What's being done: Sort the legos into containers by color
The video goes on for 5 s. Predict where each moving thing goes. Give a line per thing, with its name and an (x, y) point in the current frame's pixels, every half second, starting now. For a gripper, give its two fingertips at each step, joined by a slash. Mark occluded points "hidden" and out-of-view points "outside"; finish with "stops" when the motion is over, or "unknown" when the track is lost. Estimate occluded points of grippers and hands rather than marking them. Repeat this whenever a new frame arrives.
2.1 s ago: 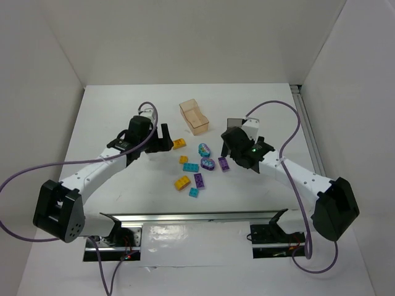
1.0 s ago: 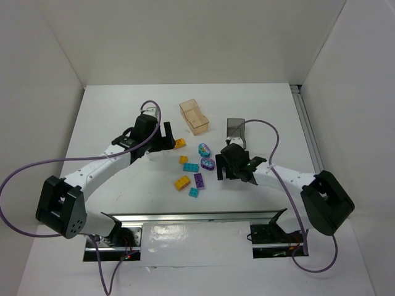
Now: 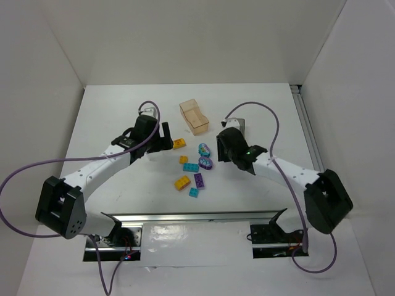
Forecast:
large yellow brick: (182, 183) (182, 183) (182, 183) (181, 183) (177, 184) (176, 185) (177, 178) (176, 157) (165, 143) (153, 141) (151, 142)
robot's left gripper: (152, 146)/(171, 143) (153, 145)/(172, 143) (173, 165)/(191, 169) (175, 175)/(188, 179) (171, 178)/(189, 182) (170, 182)/(188, 188) (175, 187)/(190, 193) (180, 174)/(186, 176) (148, 131)/(155, 129) (148, 134)/(167, 132) (171, 140)/(188, 145)
robot's right gripper: (220, 153)/(227, 152) (232, 129)/(241, 130) (231, 121)/(247, 123) (234, 125)/(252, 128) (234, 126)/(251, 129) (232, 130)/(250, 132) (232, 133)/(250, 135) (231, 134)/(249, 136) (232, 133)/(250, 135) (231, 135)/(249, 137) (231, 137)/(249, 139)

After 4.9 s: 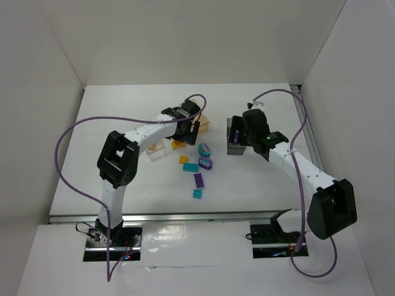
sloped yellow brick: (178, 144) (177, 144) (175, 144) (172, 142) (161, 136) (154, 143) (157, 149) stops
small yellow brick: (183, 160) (183, 160) (183, 160) (183, 160) (183, 160) (183, 160) (183, 160) (185, 160) (182, 151) (149, 138) (149, 138)
robot's left gripper: (171, 139)/(189, 143) (167, 137)/(184, 142) (168, 140)/(184, 144) (173, 144)/(176, 145) (149, 126)/(154, 126) (144, 139)/(162, 137) (177, 151)/(193, 154) (179, 159)/(191, 160) (178, 149)/(184, 150) (144, 137)/(150, 135) (138, 138)/(158, 134)
robot's right gripper: (231, 136)/(249, 138) (231, 139)/(248, 142) (230, 141)/(247, 143) (228, 142)/(245, 144) (227, 142)/(245, 144) (227, 142)/(244, 144) (227, 144)/(244, 146) (227, 144)/(244, 146) (227, 144)/(244, 146) (226, 144)/(243, 146) (198, 150)/(215, 144)

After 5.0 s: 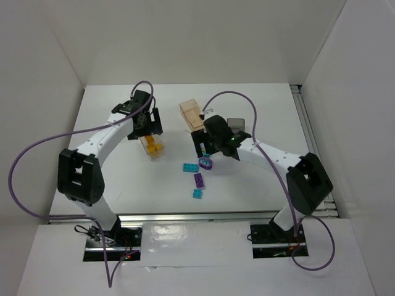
teal oval printed brick: (204, 150) hidden hidden hidden (191, 115) (191, 115) (191, 115) (191, 115) (191, 115) hidden (192, 112)
long teal brick: (191, 167) (191, 167) (191, 167) (191, 167) (191, 167) (191, 167) hidden hidden hidden (193, 117) (197, 122)
robot's left gripper: (138, 138)/(158, 134) (133, 130)/(155, 124) (132, 135)/(153, 130) (134, 137)/(155, 132) (133, 136)/(154, 131) (133, 136)/(154, 131) (133, 137)/(154, 131) (133, 138)/(154, 133) (142, 151)/(161, 146) (143, 149)/(163, 144) (140, 145)/(160, 141)
robot's right gripper: (198, 150)/(215, 144) (198, 156)/(210, 151) (198, 139)/(207, 136) (186, 107)/(199, 105) (195, 123)/(211, 119) (188, 164)/(199, 153) (190, 172)/(196, 163) (188, 169)/(192, 164) (194, 123)/(201, 121) (188, 115)/(203, 112) (192, 144)/(209, 140)

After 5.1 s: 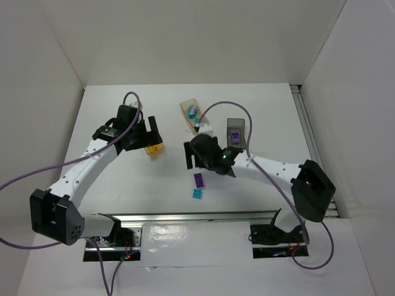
small teal brick: (197, 194) hidden hidden hidden hidden (191, 114) (189, 109) stops
robot's left gripper: (140, 145)/(160, 141) (141, 145)/(161, 140) (142, 146)/(162, 142) (141, 146)/(161, 141) (127, 136)/(148, 129) (127, 138)/(148, 131) (127, 138)/(148, 132) (132, 142)/(152, 136) stops
robot's right gripper: (189, 160)/(206, 156) (191, 195)/(208, 195) (188, 193)/(199, 193) (190, 187)/(197, 186) (201, 114)/(208, 115) (191, 104)/(202, 105) (203, 136)/(218, 134) (199, 163)/(213, 157) (205, 162)/(215, 158) (227, 129)/(239, 131) (213, 134)/(232, 135)

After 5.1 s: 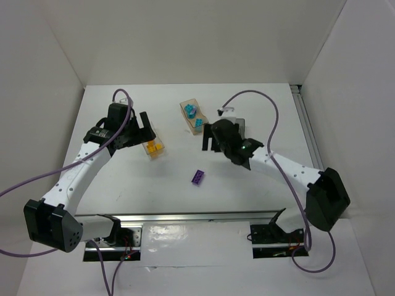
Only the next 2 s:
robot's right gripper: (205, 141)/(223, 141) (186, 183)/(205, 184) (184, 176)/(198, 177) (200, 157)/(208, 157) (236, 126)/(243, 129)

